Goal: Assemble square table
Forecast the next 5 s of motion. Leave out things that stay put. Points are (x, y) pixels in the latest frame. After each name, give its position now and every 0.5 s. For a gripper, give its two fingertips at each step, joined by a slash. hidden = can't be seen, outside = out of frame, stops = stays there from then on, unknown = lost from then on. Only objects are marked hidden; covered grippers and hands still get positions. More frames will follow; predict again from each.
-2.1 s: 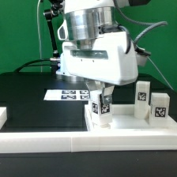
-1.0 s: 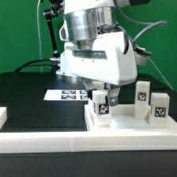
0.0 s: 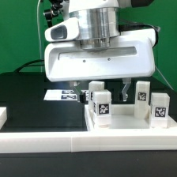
gripper: (85, 102)/(118, 101) (86, 103)/(116, 100) (93, 102)/(108, 101) (93, 102)/(107, 102) (97, 101)/(107, 103) (100, 100)/(105, 104) (96, 98)/(109, 104) (90, 100)/(117, 102) (85, 101)/(118, 100) (85, 102)/(118, 98) (93, 101)/(109, 99)

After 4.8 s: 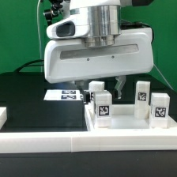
gripper: (87, 102)/(115, 98) (93, 101)/(108, 100) (94, 100)/(107, 101) (100, 99)/(109, 102) (100, 100)/(108, 102) (90, 100)/(116, 103) (86, 102)/(119, 102) (85, 103)/(118, 101) (89, 103)/(110, 101) (92, 102)/(107, 101) (95, 102)/(109, 103)

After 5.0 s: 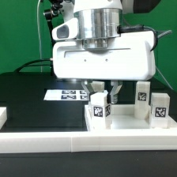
gripper: (95, 102)/(109, 103) (99, 101)/(108, 103) (100, 101)/(107, 103) (93, 100)/(115, 104) (87, 102)/(119, 103) (87, 102)/(120, 101) (92, 102)/(113, 101) (94, 102)/(109, 101) (94, 101)/(108, 102) (95, 100)/(105, 102) (93, 100)/(104, 102)

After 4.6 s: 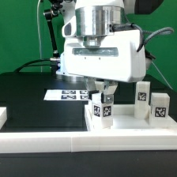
white table leg with markers: (102, 113) (102, 113) (102, 113) (101, 113) (101, 113) (101, 113) (101, 113) (101, 113) (101, 113) (99, 112) (97, 112)
white square tabletop with attached legs: (130, 122) (130, 122) (129, 122) (129, 122) (129, 122) (129, 122) (129, 122) (129, 122) (128, 121) (127, 121) (126, 121)
gripper: (95, 100)/(105, 102) (93, 100)/(104, 102) (88, 99)/(110, 104) (86, 99)/(111, 104) (83, 100)/(112, 103) (85, 102)/(118, 103) (86, 103)/(120, 102) (84, 103)/(117, 102) (93, 103)/(108, 102) (92, 102)/(107, 103) (88, 101)/(101, 103)

